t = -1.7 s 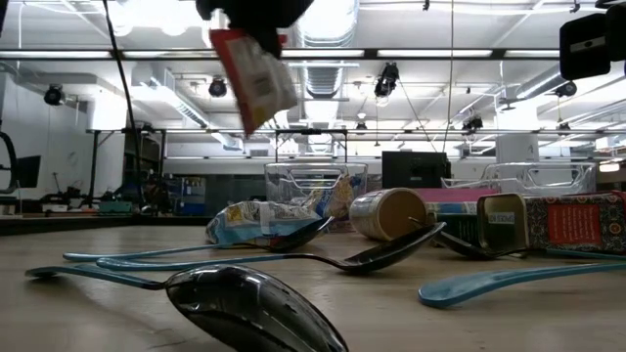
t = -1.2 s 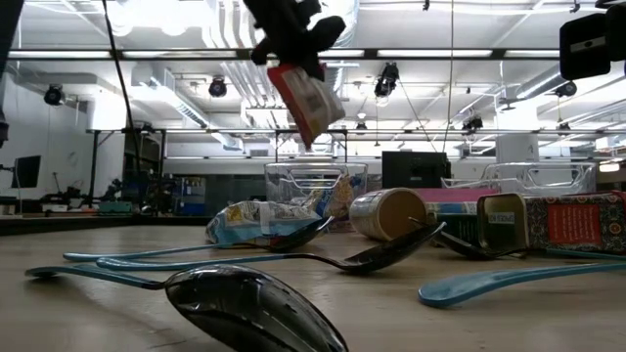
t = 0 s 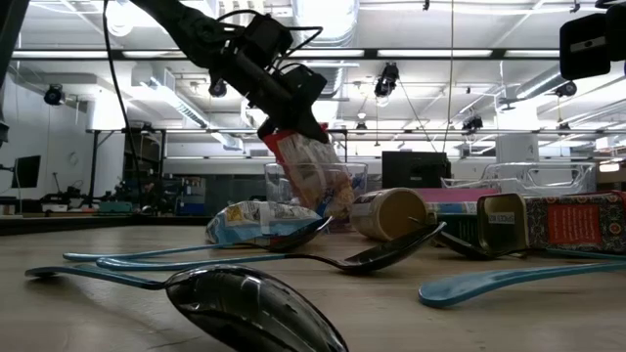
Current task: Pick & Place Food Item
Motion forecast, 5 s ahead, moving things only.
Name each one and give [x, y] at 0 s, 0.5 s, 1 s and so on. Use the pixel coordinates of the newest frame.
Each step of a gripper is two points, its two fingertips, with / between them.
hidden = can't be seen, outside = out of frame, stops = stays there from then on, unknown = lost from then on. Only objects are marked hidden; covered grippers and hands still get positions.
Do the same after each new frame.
red and white snack bag: [309, 173] [310, 179] [311, 184] stops
robot's left gripper: [324, 141]/[324, 141] [322, 142]/[332, 136] [320, 142]/[339, 129] [309, 123]/[328, 110] [266, 140]/[269, 137] [232, 169]/[215, 171] [234, 185]/[215, 186] [230, 198]/[211, 200] [234, 221]/[216, 226] [233, 236]/[218, 240] [230, 237]/[224, 238]

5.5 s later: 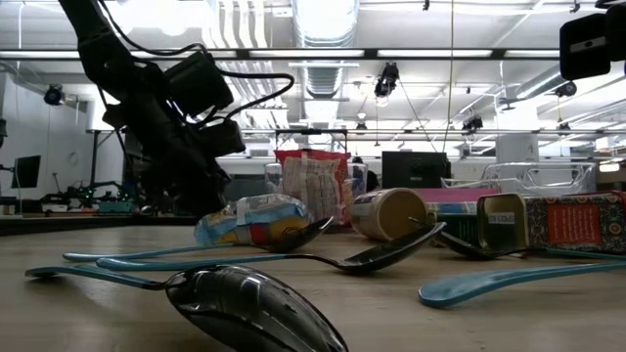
blue and white snack bag: [251, 218] [267, 203] [283, 188] [297, 154] [311, 107] [324, 61] [321, 88] [324, 132] [324, 174] [323, 181] [321, 189]
metal spoon with blue handle: [201, 243] [206, 243] [212, 243] stops
robot's left gripper: [233, 234]/[233, 234] [246, 197]/[245, 197] [258, 159]/[257, 159] [277, 125]/[277, 125] [294, 69]/[294, 69] [304, 34]/[304, 34] [307, 56]/[307, 56] [310, 110]/[310, 110] [315, 148]/[315, 148] [313, 150]/[314, 150] [309, 154]/[322, 147]

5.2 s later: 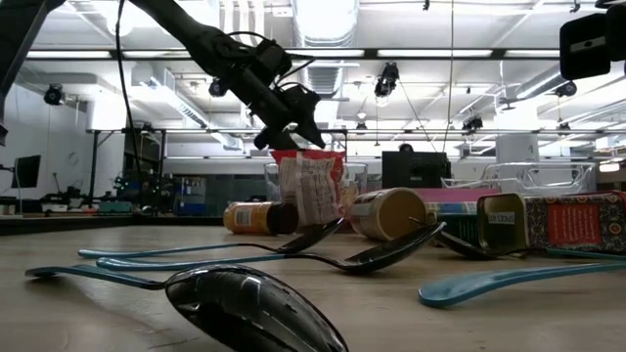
robot's left gripper: [305, 157]/[323, 148] [287, 173]/[308, 164] [265, 182]/[288, 173] [267, 159]/[288, 148] [279, 119]/[294, 115] [284, 108]/[290, 112] [282, 131]/[270, 150] [289, 158]/[270, 169] [286, 196]/[267, 210] [290, 202]/[272, 217] [289, 174]/[277, 190]

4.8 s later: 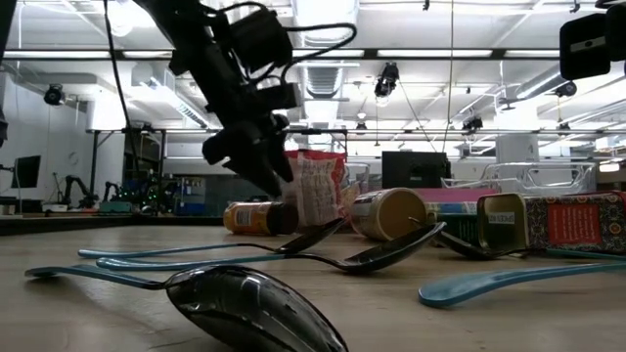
orange spice jar with dark lid: [261, 218] [261, 218] [259, 218] [251, 219] [244, 219] [240, 219] [237, 219] [233, 220] [238, 217] [260, 201] [305, 150]
robot's left gripper: [291, 179]/[277, 195] [272, 184]/[270, 201] [267, 198]/[268, 217] [267, 203]/[271, 216] [277, 195]/[271, 212] [273, 214]/[261, 231] [274, 224]/[262, 242] [271, 229]/[264, 239] [272, 228]/[265, 238] [301, 205]/[300, 212] [340, 142]/[350, 140]

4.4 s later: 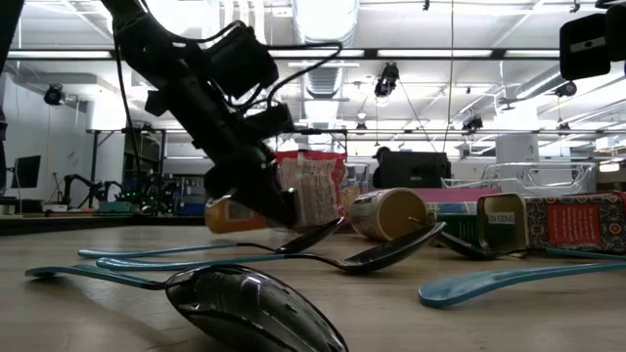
orange spice jar with dark lid: [251, 211] [296, 161] [340, 110] [364, 112] [383, 127] [402, 143] [399, 164] [411, 192] [423, 193] stops
robot's left gripper: [292, 213]/[290, 221] [336, 153]/[344, 152] [362, 87]/[375, 79] [401, 84]/[423, 76] [402, 114]/[423, 108] [402, 132]/[424, 124] [401, 147]/[423, 139] [398, 154]/[424, 145] [399, 154]/[424, 146] [405, 135]/[430, 128] [394, 113]/[418, 108]

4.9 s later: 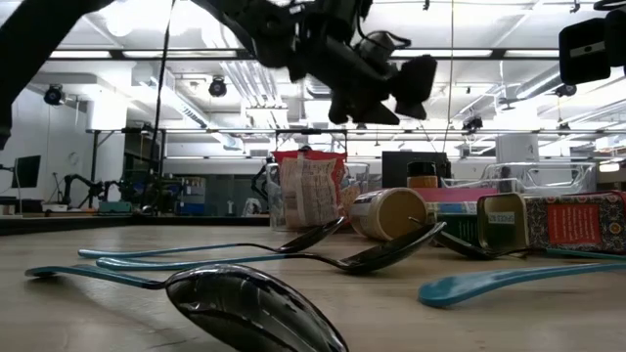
robot's left gripper: [399, 117]/[423, 112] [363, 86]/[379, 78] [279, 71]/[280, 60] [203, 85]/[194, 74] [178, 84]/[167, 73] [175, 114]/[163, 107] [172, 129]/[159, 124] stops

